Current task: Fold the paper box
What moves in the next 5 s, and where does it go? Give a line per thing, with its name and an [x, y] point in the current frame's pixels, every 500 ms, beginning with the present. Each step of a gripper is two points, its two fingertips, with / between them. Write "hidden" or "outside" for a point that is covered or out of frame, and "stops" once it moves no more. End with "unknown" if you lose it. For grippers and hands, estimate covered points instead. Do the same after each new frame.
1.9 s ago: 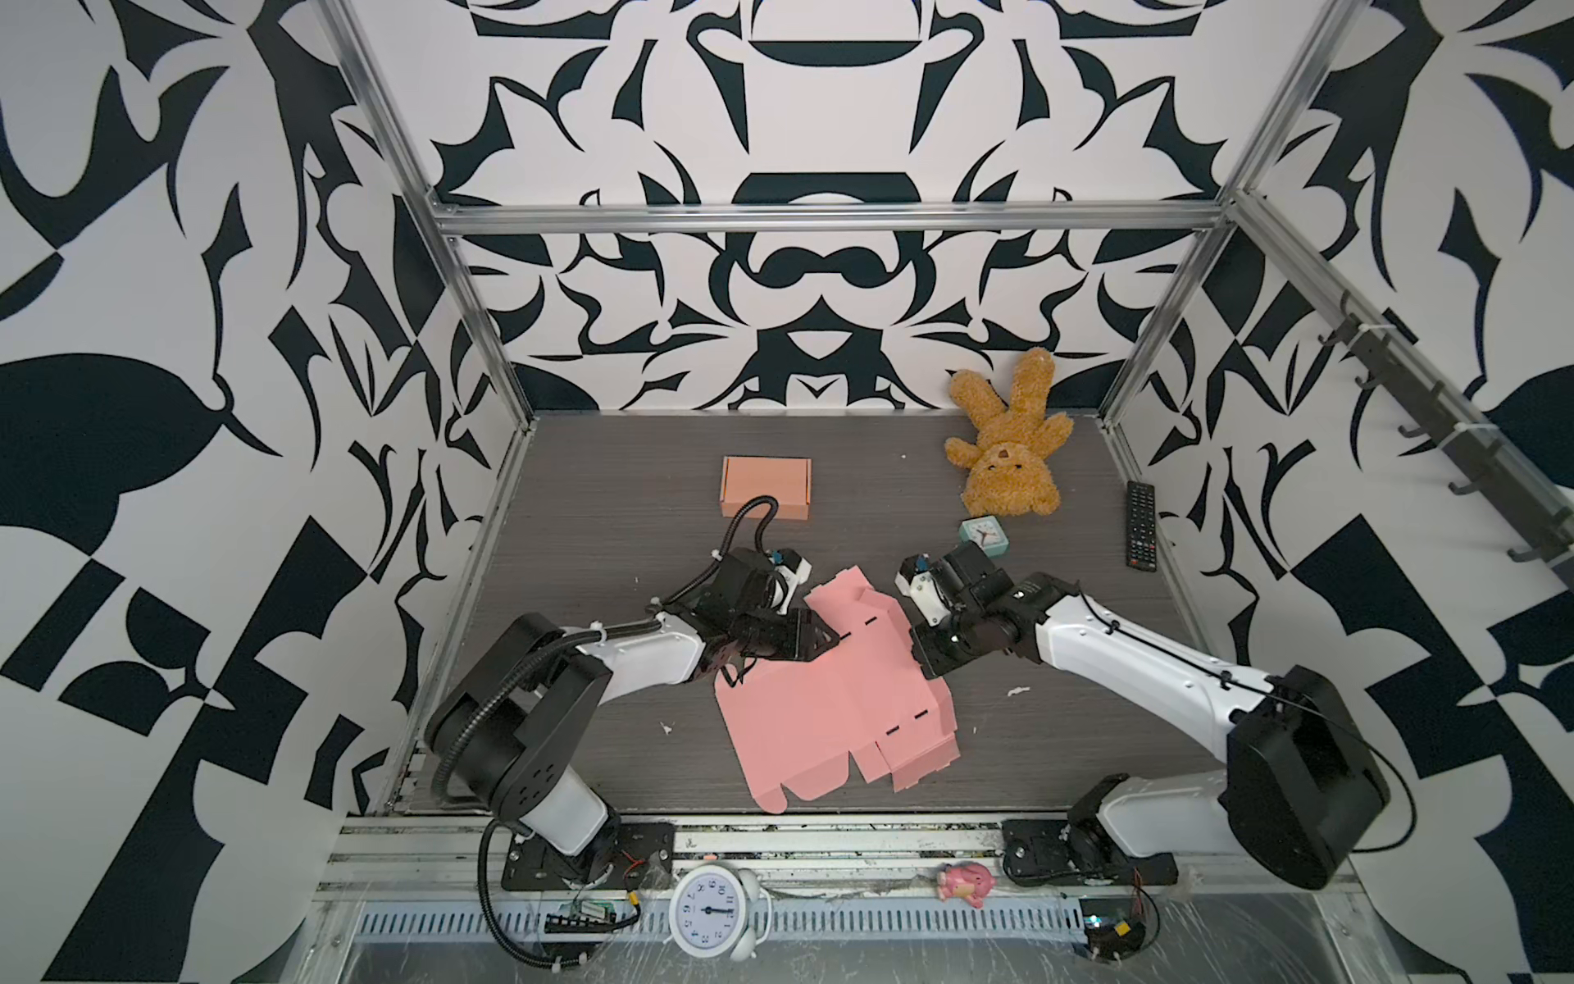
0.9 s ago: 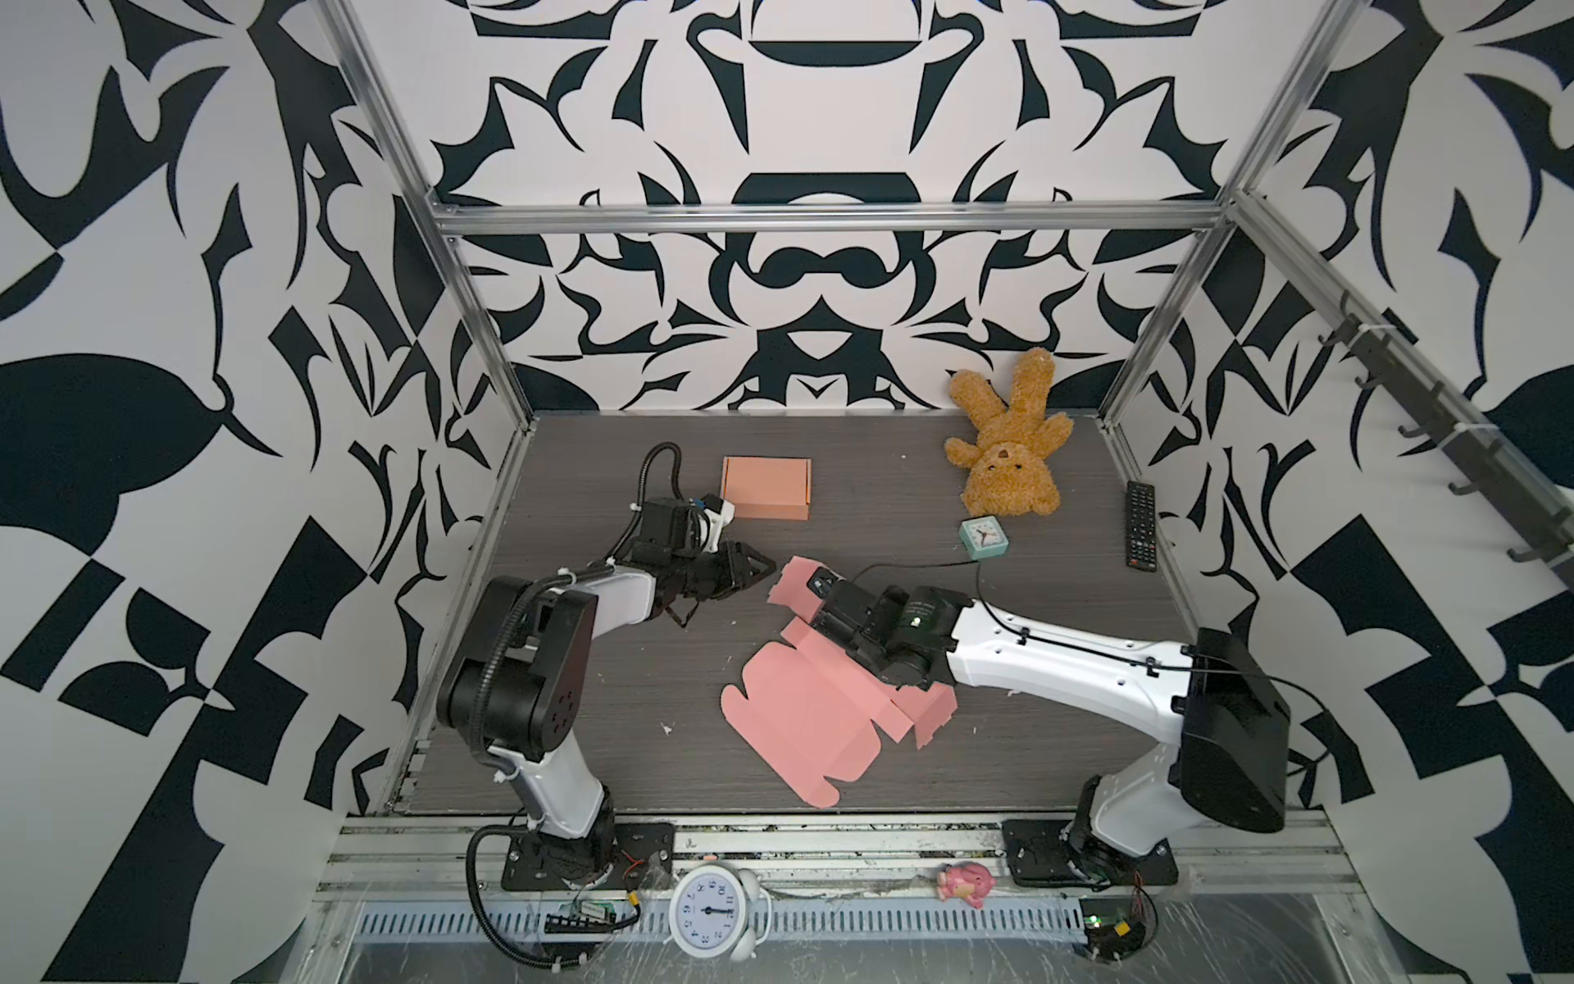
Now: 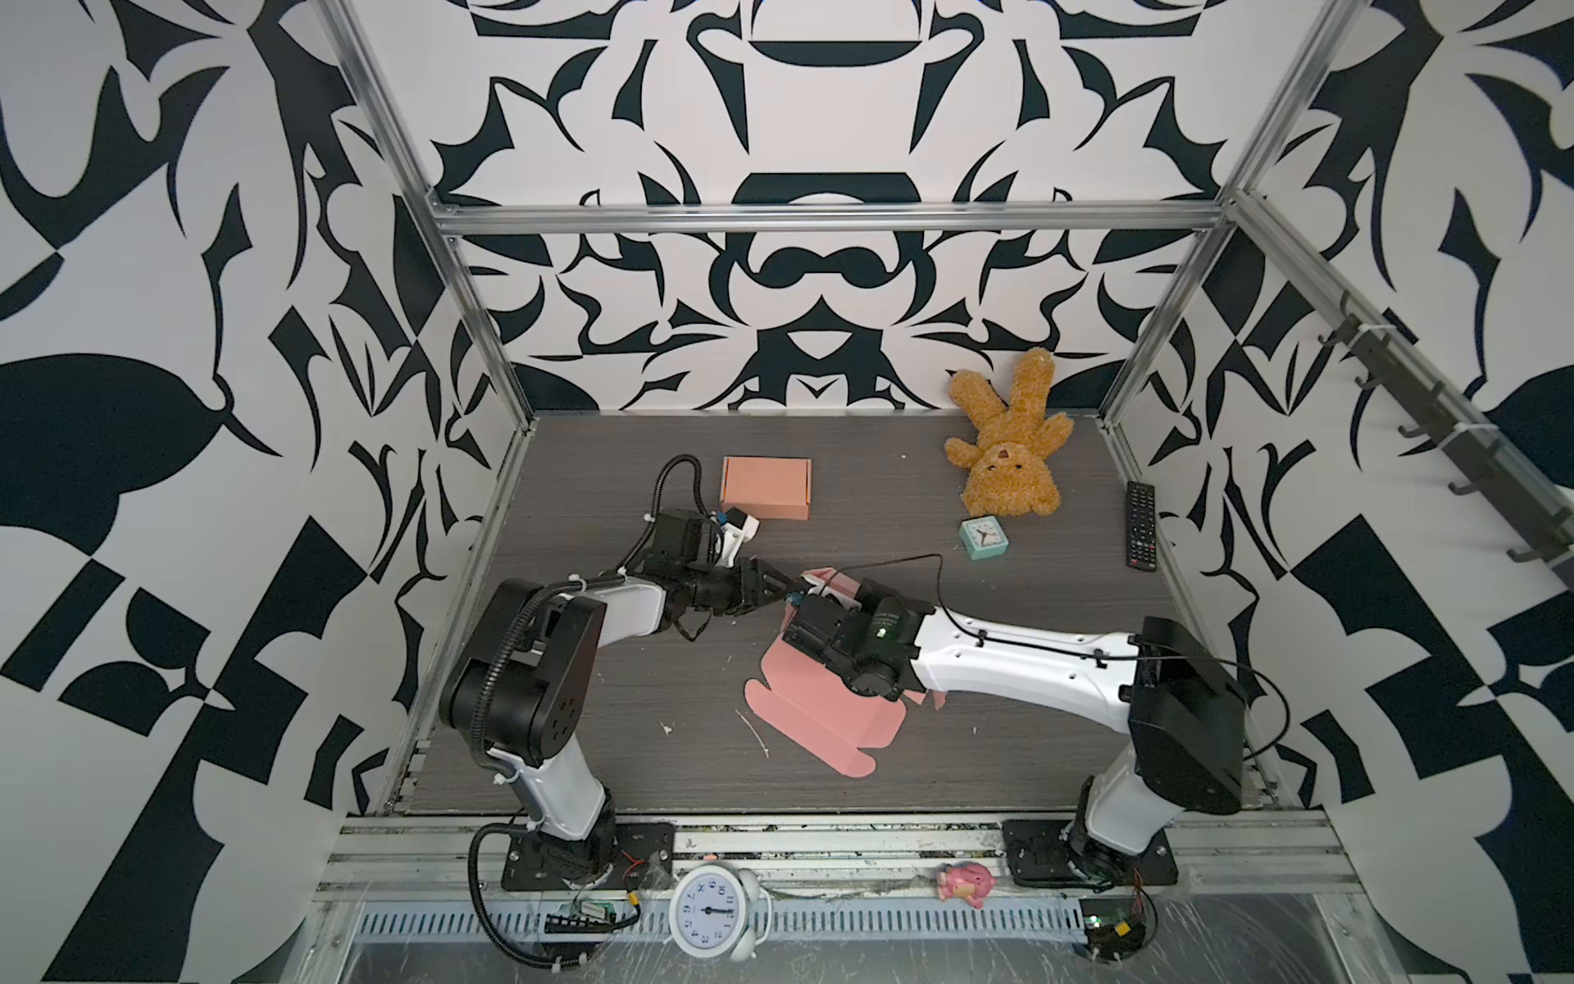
robot's left gripper: [783, 593]/[796, 587] [781, 618]/[794, 613] [779, 636]/[793, 634] [780, 636]/[797, 637] [785, 633]/[802, 638] [781, 633]/[799, 639] [782, 626]/[802, 636] stops

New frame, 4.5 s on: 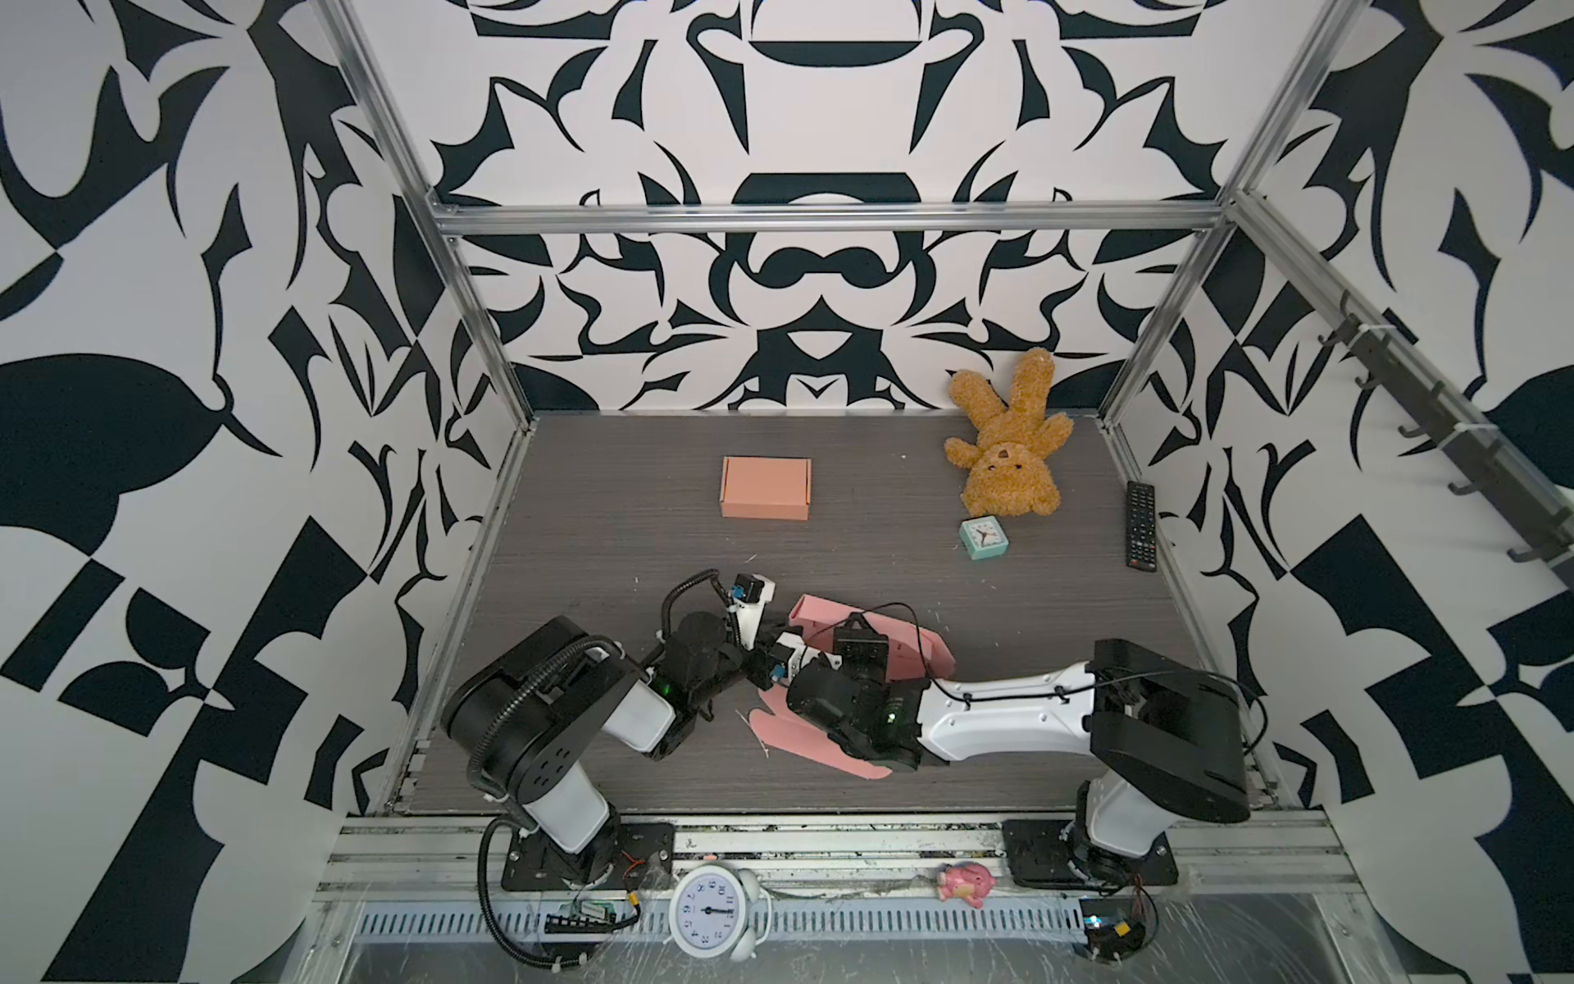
pink paper box: [851, 681] [853, 686] [836, 694] [832, 695] [829, 696] [829, 696] [821, 697] stops
robot's right gripper: [854, 618]/[854, 617] [856, 621]/[856, 620] [852, 629]/[853, 624] [837, 662]/[851, 626] [820, 611]/[857, 580] [815, 612]/[850, 598] [803, 625]/[833, 618] [808, 634]/[835, 629] stops

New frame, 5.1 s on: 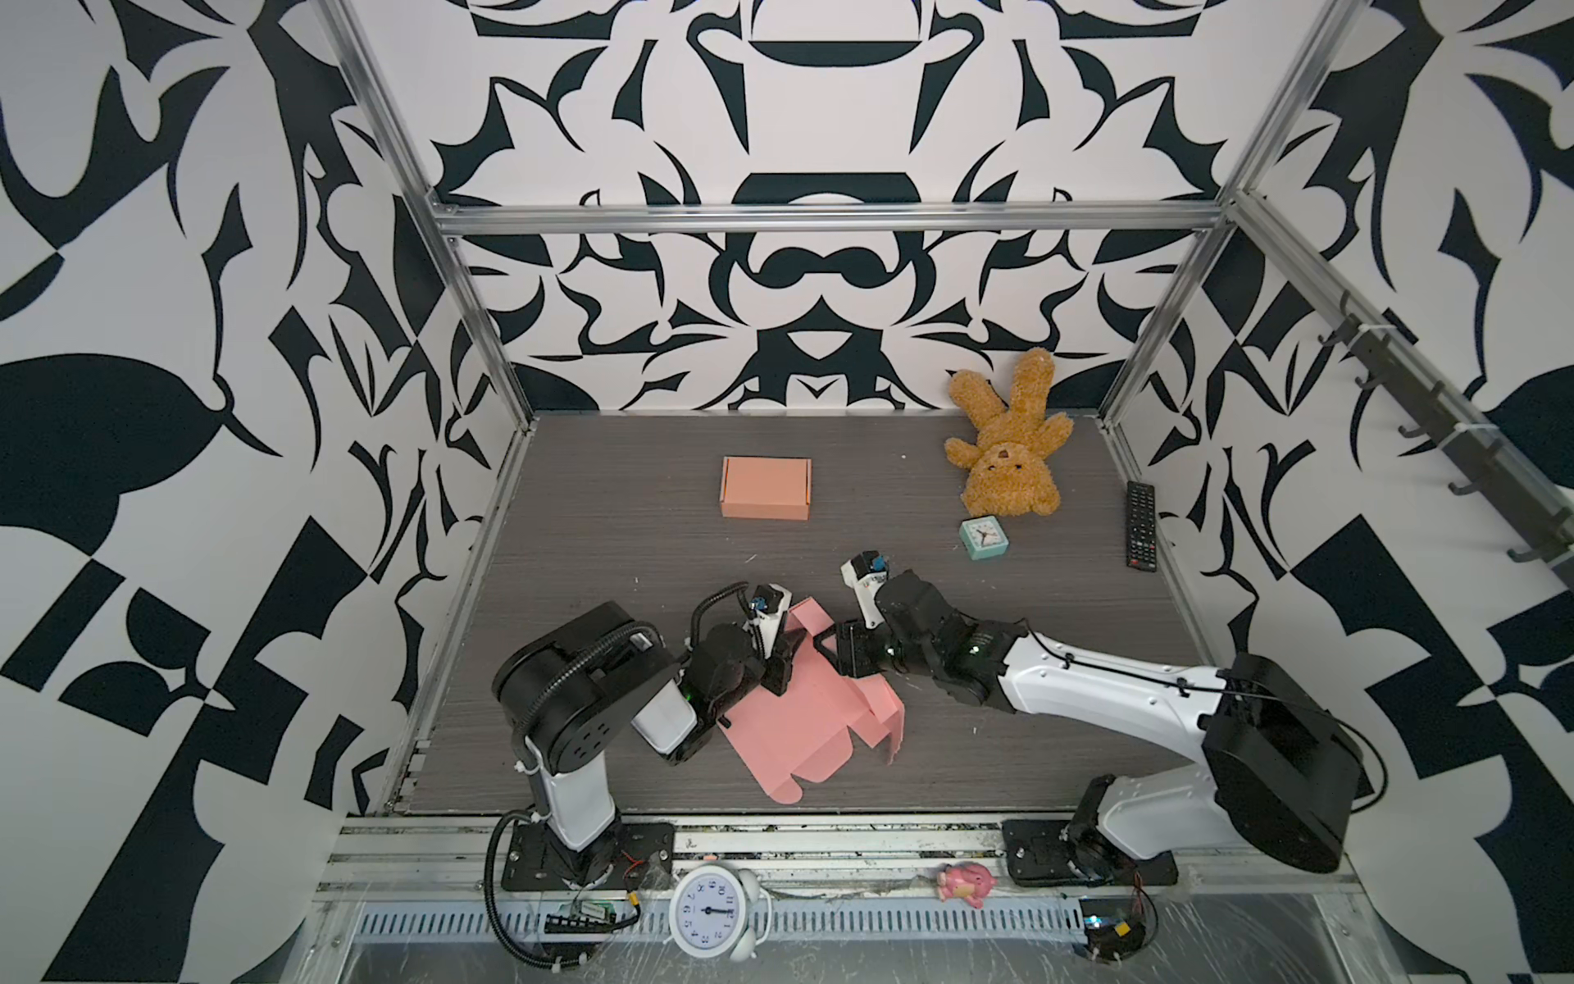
pink paper box: [809, 699] [809, 699] [809, 699] [811, 694] [814, 683] [817, 674] [812, 674] [808, 671] [802, 652] [794, 629] [794, 629]
robot's left gripper: [790, 623]/[804, 632] [792, 628]/[800, 633] [791, 612]/[804, 620] [798, 613]/[805, 617] [788, 614]/[795, 617] [768, 606]/[775, 607] [761, 609]/[768, 610] [760, 607]/[766, 608] [744, 592]/[750, 592] [721, 576]/[726, 575] [729, 579]/[734, 578]
robot's right gripper: [815, 642]/[841, 637] [815, 641]/[840, 636] [816, 642]/[841, 637] [816, 641]/[842, 636] [845, 620]/[879, 608] [885, 611]/[897, 606] [875, 611]/[882, 608] [855, 617]/[860, 614] [865, 610]/[872, 605] [875, 620]/[880, 617] [851, 604]/[856, 601]

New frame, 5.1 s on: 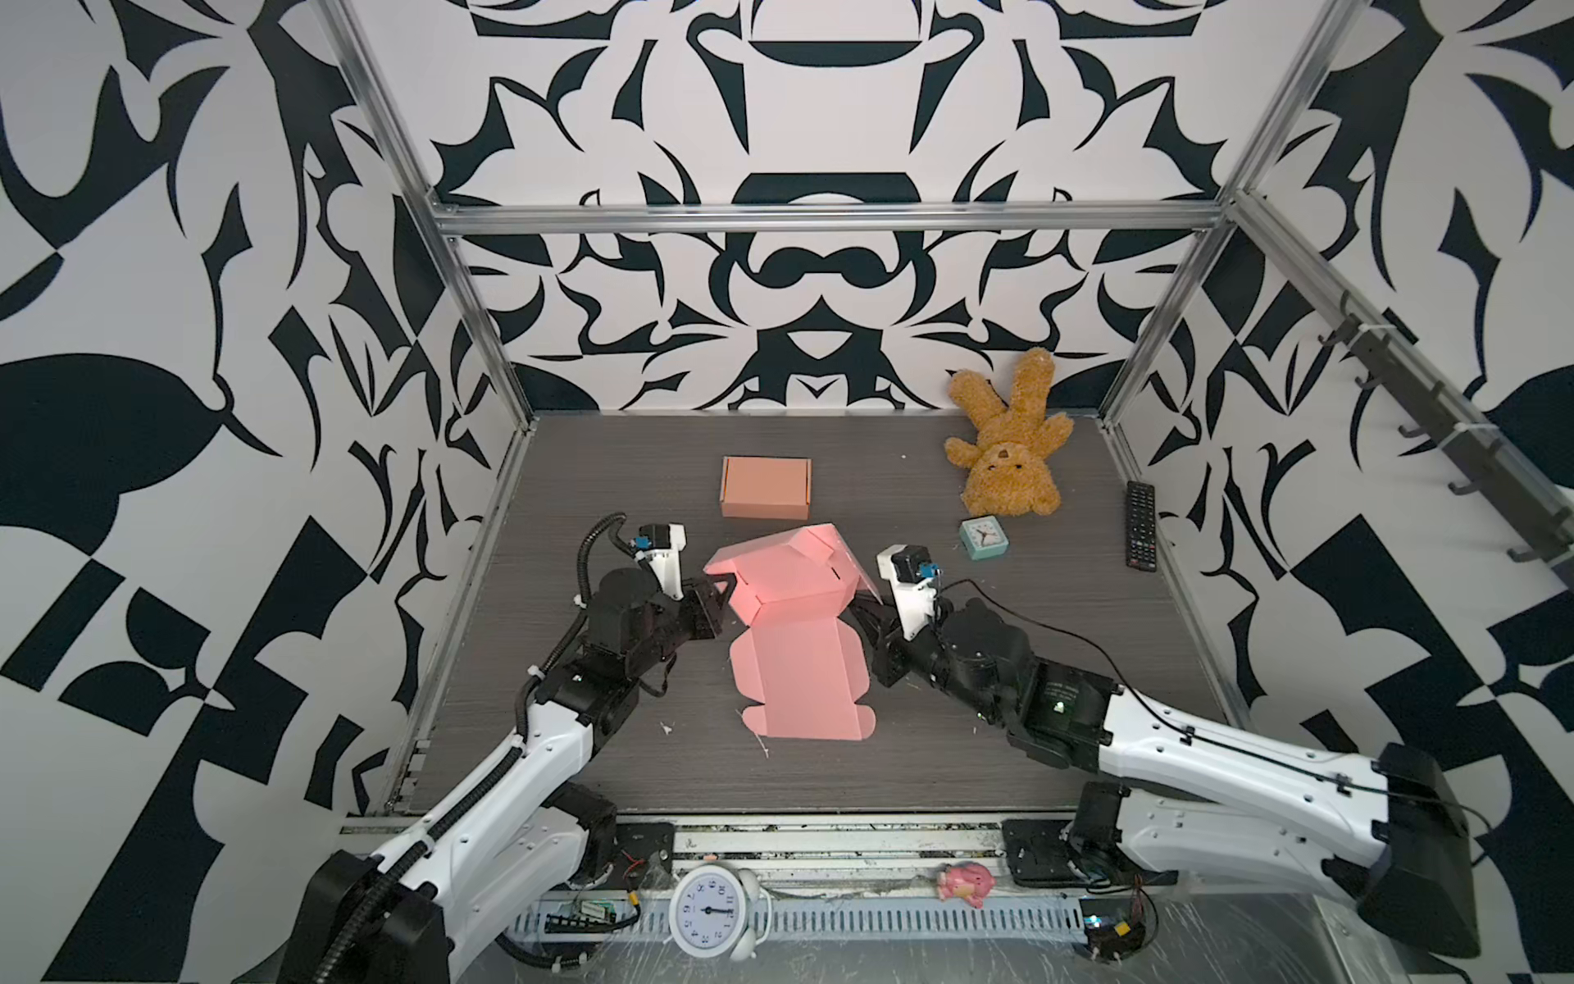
pink paper box: [794, 630] [793, 630] [790, 632] [778, 633] [777, 645] [777, 652] [775, 657] [782, 647] [811, 643] [837, 651] [847, 649]
robot's left gripper: [730, 579]/[735, 578] [731, 581]/[736, 580] [726, 583]/[731, 582] [708, 582]/[713, 581] [723, 589]/[728, 588] [728, 594]/[733, 593] [726, 599]/[732, 597] [722, 596]/[728, 595] [740, 603]/[745, 602] [765, 617]/[771, 616] [772, 614]/[777, 613]
robot's right gripper: [849, 602]/[853, 599] [842, 602]/[846, 599] [844, 610]/[854, 604] [877, 598]/[898, 583] [840, 612]/[856, 593] [825, 614]/[836, 600] [799, 619]/[817, 602] [797, 606]/[820, 588] [811, 584]/[832, 567] [832, 569]/[842, 558] [841, 565]/[851, 553]

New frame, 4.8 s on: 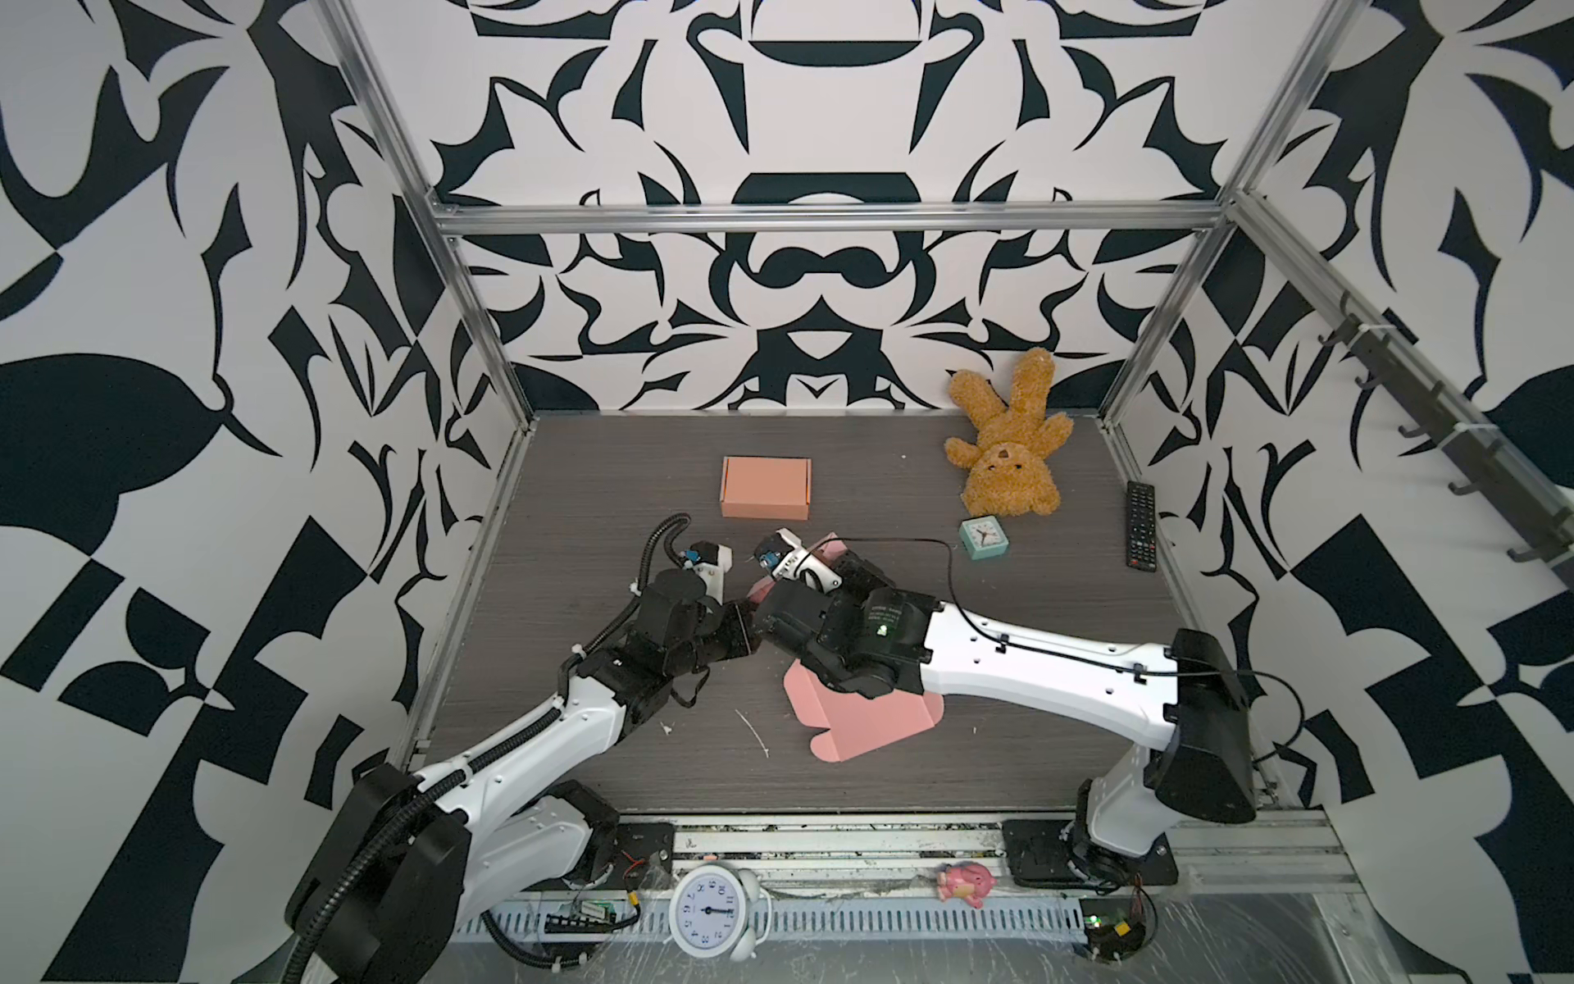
pink paper box: [846, 649] [848, 647] [851, 647] [851, 645] [851, 642] [851, 642] [849, 644] [838, 656] [830, 666] [832, 681] [837, 698]
robot's left gripper: [771, 615]/[776, 613] [770, 612]/[775, 611] [771, 617]/[776, 616] [770, 614]/[775, 613] [772, 609]/[778, 608] [772, 614]/[778, 612] [771, 609]/[776, 608] [774, 603]/[780, 602] [774, 597]/[780, 598] [798, 602]/[805, 605] [827, 617]/[834, 623]
robot's right gripper: [840, 565]/[850, 554] [842, 567]/[852, 554] [848, 556]/[851, 554] [846, 558]/[852, 552] [856, 553]/[859, 550] [854, 553]/[856, 551] [846, 563]/[858, 550] [828, 592]/[863, 561] [818, 604]/[861, 571] [850, 581]/[892, 560] [844, 617]/[884, 595]

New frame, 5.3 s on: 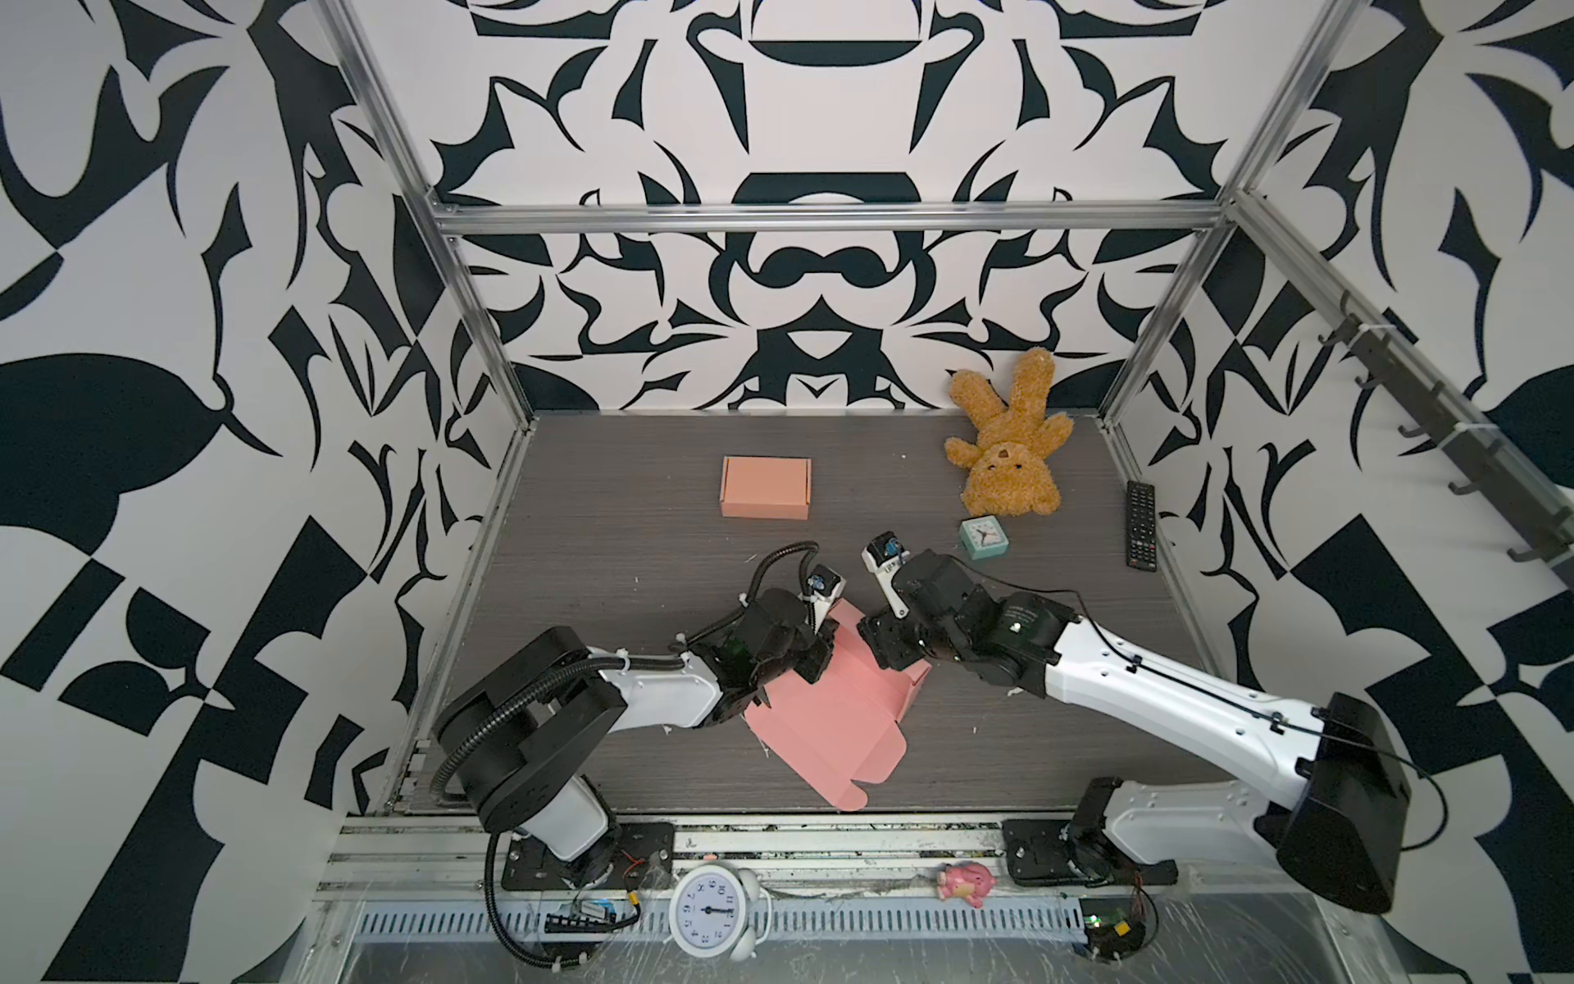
robot's left gripper: [830, 618]/[838, 625] [827, 618]/[839, 627] [812, 630]/[831, 644] [798, 639]/[819, 653] [783, 655]/[805, 667] [771, 656]/[799, 669] [775, 640]/[823, 658] [755, 631]/[807, 635] [739, 661]/[787, 652] [747, 681]/[787, 665] [767, 686]/[799, 672]
robot's right gripper: [860, 629]/[899, 607] [860, 630]/[899, 608] [851, 646]/[893, 620] [850, 659]/[891, 632] [851, 660]/[889, 635] [857, 645]/[888, 629] [869, 640]/[896, 630] [882, 639]/[907, 634] [901, 639]/[926, 639] stops

